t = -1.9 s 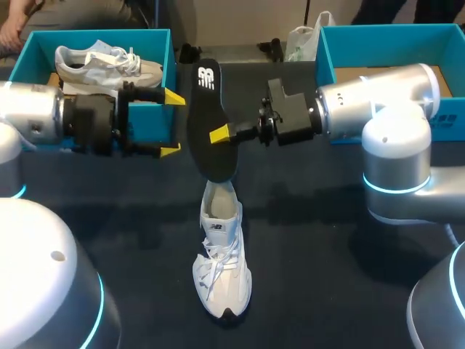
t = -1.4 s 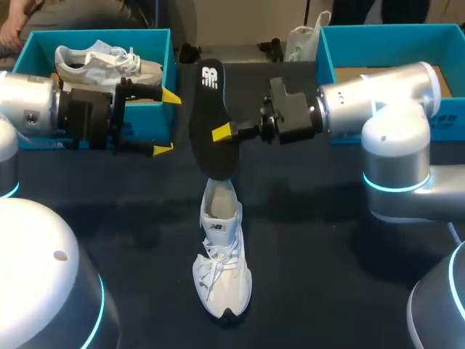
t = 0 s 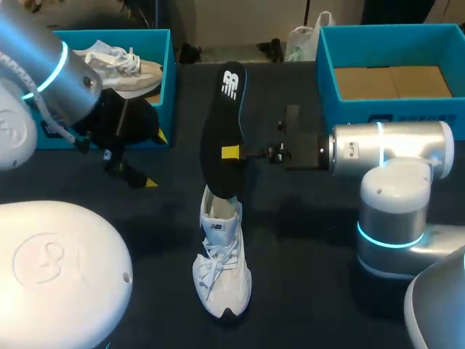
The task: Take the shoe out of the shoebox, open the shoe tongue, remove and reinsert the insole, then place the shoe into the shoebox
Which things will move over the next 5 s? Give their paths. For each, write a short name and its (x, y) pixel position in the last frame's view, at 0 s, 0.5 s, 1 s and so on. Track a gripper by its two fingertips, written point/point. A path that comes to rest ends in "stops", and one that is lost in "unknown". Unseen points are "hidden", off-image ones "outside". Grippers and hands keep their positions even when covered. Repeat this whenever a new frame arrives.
black insole: (224, 135) (223, 140) (222, 144) (221, 146) (220, 146) (219, 147) (217, 147) (218, 151) (220, 155) (221, 160) (221, 167)
robot's left gripper: (162, 146)/(154, 184) (171, 166)/(163, 200) (178, 177)/(171, 211) (184, 181)/(178, 214) (189, 193)/(182, 225) (193, 197)/(187, 228) (196, 197)/(191, 229) stops
robot's right gripper: (222, 154)/(223, 155) (221, 163)/(222, 163) (220, 166)/(220, 166) (218, 169)/(219, 169) (218, 169)/(218, 169) (216, 168)/(216, 168) (215, 171)/(215, 170) (216, 175)/(216, 174) (218, 178)/(218, 178) (217, 184)/(218, 183) (218, 190)/(218, 190)

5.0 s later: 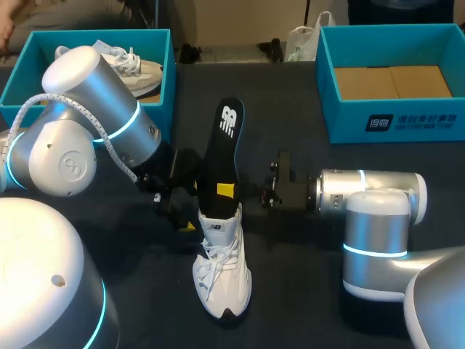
black insole: (221, 167) (222, 179) (221, 183) (219, 188) (219, 185) (216, 180) (217, 180) (217, 180) (217, 180) (216, 186) (216, 196)
robot's right gripper: (218, 190)/(218, 190) (218, 202)/(218, 202) (218, 209)/(218, 209) (215, 210)/(215, 210) (214, 209)/(215, 208) (213, 206)/(214, 203) (213, 203)/(214, 198) (210, 193)/(211, 188) (207, 181)/(207, 178) (205, 185)/(205, 185) (205, 197)/(205, 197)

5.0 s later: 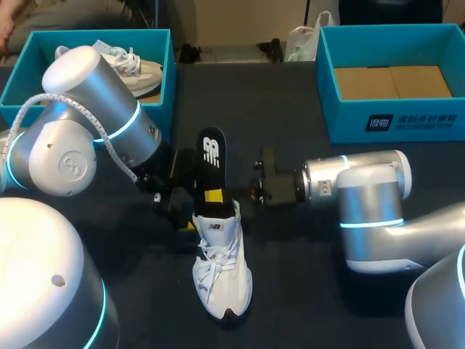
black insole: (216, 196) (216, 204) (217, 207) (218, 207) (219, 207) (219, 212) (219, 223) (219, 225) (220, 230) (221, 236) (221, 240)
robot's right gripper: (205, 197)/(205, 197) (206, 207)/(206, 207) (205, 213)/(205, 213) (200, 206)/(202, 203) (204, 196)/(206, 193) (206, 199)/(207, 199) (204, 215)/(204, 215) (200, 213)/(204, 209) (203, 201)/(207, 197) (209, 202)/(209, 202) (205, 216)/(207, 214)

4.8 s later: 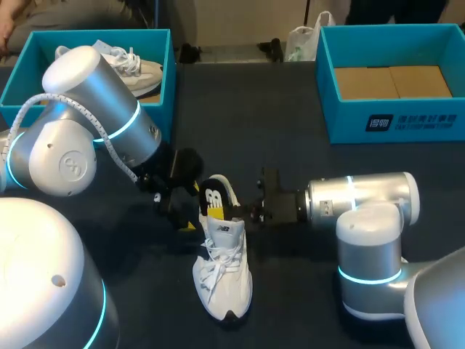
black insole: (221, 240) (221, 240) (221, 241) (222, 248) (222, 248) (222, 248) (225, 247) (230, 247) (234, 246) stops
white sneaker: (222, 253) (222, 253) (222, 253) (222, 253) (222, 253) (222, 253) (225, 251) (229, 249) (233, 246) stops
robot's left gripper: (196, 197)/(192, 228) (196, 197)/(192, 228) (196, 197)/(192, 228) (196, 197)/(192, 228) (196, 197)/(192, 228) (196, 197)/(192, 228) (196, 197)/(192, 228) (194, 193)/(189, 225) (182, 184)/(177, 215) (170, 173)/(164, 204) (156, 157)/(147, 187)
robot's right gripper: (208, 215)/(208, 215) (203, 210)/(207, 205) (208, 197)/(209, 197) (208, 213)/(209, 213) (201, 207)/(207, 202) (209, 196)/(209, 196) (206, 208)/(207, 207) (203, 198)/(212, 193) (204, 191)/(217, 184) (213, 181)/(229, 175) (228, 162)/(247, 161)

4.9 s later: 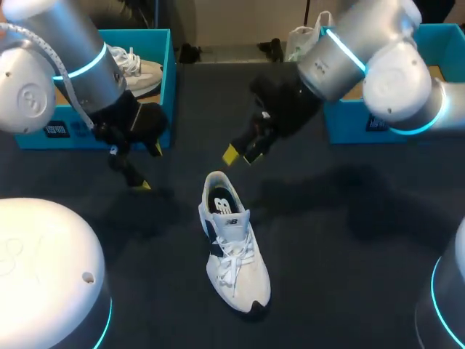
robot's left gripper: (157, 158)/(147, 188) (144, 146)/(134, 176) (115, 125)/(95, 152) (107, 116)/(83, 142) (104, 111)/(79, 135) stops
robot's right gripper: (227, 164)/(245, 162) (217, 164)/(239, 157) (203, 175)/(231, 158) (192, 181)/(227, 165) (191, 189)/(208, 181) (208, 188)/(208, 187) (217, 192)/(217, 192) (219, 199)/(219, 199) (233, 211)/(233, 211) (236, 216)/(236, 216) (236, 212)/(236, 212)

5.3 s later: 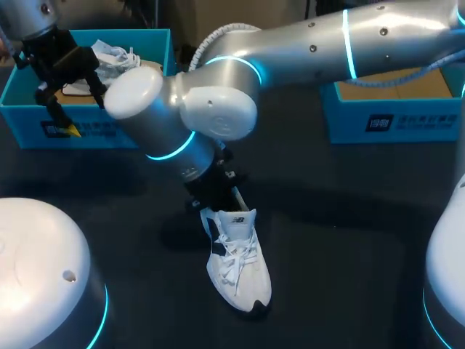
robot's right gripper: (237, 218)/(237, 218) (233, 210)/(233, 210) (241, 220)/(241, 220) (233, 222)/(233, 222) (230, 212)/(230, 212) (227, 214)/(227, 214) (219, 219)/(230, 214) (203, 227)/(239, 211) (206, 234)/(243, 218) (209, 247)/(248, 232) (218, 244)/(259, 228)

